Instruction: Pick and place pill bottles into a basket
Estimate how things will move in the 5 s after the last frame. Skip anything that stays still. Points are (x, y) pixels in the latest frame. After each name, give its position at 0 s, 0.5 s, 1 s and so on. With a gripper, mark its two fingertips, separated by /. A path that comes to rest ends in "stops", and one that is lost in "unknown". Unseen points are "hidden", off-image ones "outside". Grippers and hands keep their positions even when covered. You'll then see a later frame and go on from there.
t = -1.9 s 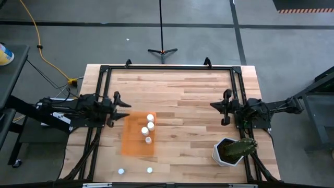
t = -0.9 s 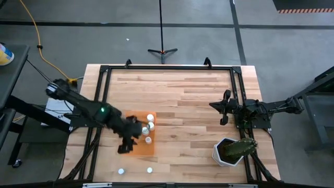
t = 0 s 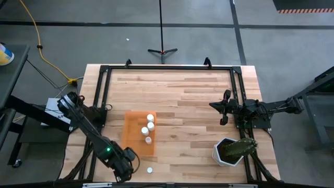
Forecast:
robot's left gripper: (120, 166)/(122, 173) (122, 168)/(124, 175) (124, 167)/(125, 175) (123, 166)/(124, 179) (121, 169)/(122, 180) (123, 169)/(123, 178) (122, 170)/(123, 177) (117, 172)/(117, 179) (116, 171)/(116, 178) (131, 150)/(131, 156) (136, 140)/(135, 147)

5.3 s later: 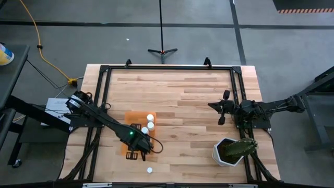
robot's left gripper: (137, 141)/(136, 146) (135, 138)/(133, 147) (150, 147)/(148, 158) (152, 163)/(149, 173) (152, 164)/(149, 174) (153, 166)/(150, 176) stops

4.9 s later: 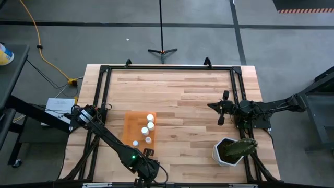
robot's left gripper: (152, 168)/(150, 174) (149, 166)/(148, 173) (139, 151)/(137, 158) (136, 142)/(135, 148) (141, 129)/(140, 135) (127, 122)/(127, 125) (126, 106)/(126, 107) (124, 101)/(124, 101) (131, 102)/(131, 104) (130, 104)/(130, 106) (131, 105)/(131, 106)

